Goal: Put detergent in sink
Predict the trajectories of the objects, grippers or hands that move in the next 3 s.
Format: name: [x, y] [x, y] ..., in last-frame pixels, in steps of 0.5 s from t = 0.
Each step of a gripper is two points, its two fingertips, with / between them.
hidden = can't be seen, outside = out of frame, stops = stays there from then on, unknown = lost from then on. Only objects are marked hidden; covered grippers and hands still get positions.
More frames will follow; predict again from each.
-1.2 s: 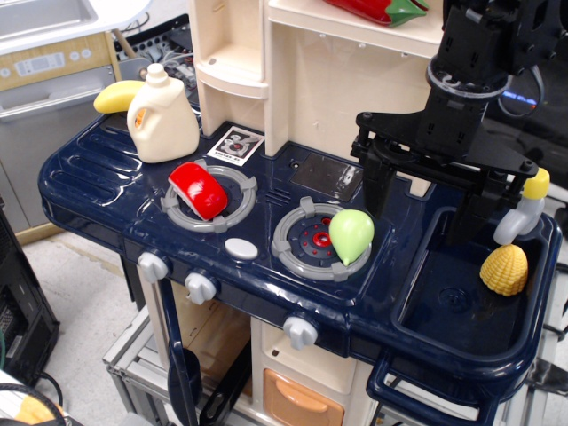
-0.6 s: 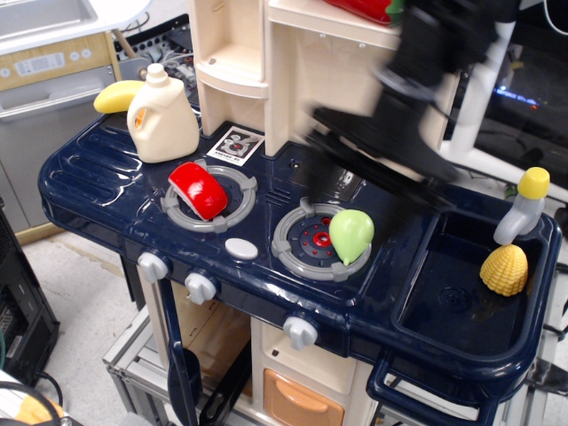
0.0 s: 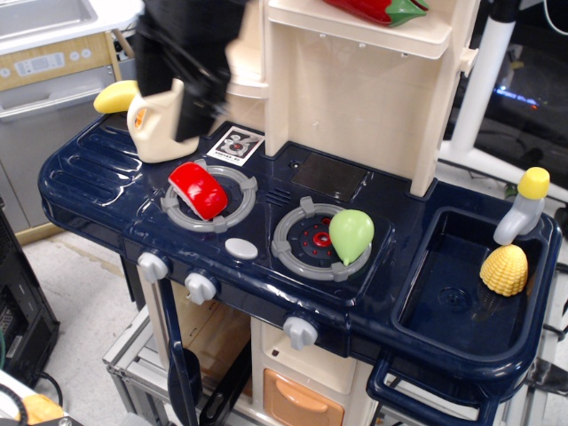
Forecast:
cream detergent bottle: [163, 119] [163, 119] [163, 119] [164, 117] [166, 114] [189, 118] [290, 145]
red and white toy sushi: [198, 190] [198, 190] [198, 190] [198, 190] [198, 190] [227, 192] [257, 218]
black robot gripper: [153, 94]/[186, 139] [138, 65]/[154, 103] [148, 67]/[155, 96] [153, 83]/[164, 106] [159, 95]/[176, 115] [175, 95]/[205, 117] [270, 122]/[318, 141]

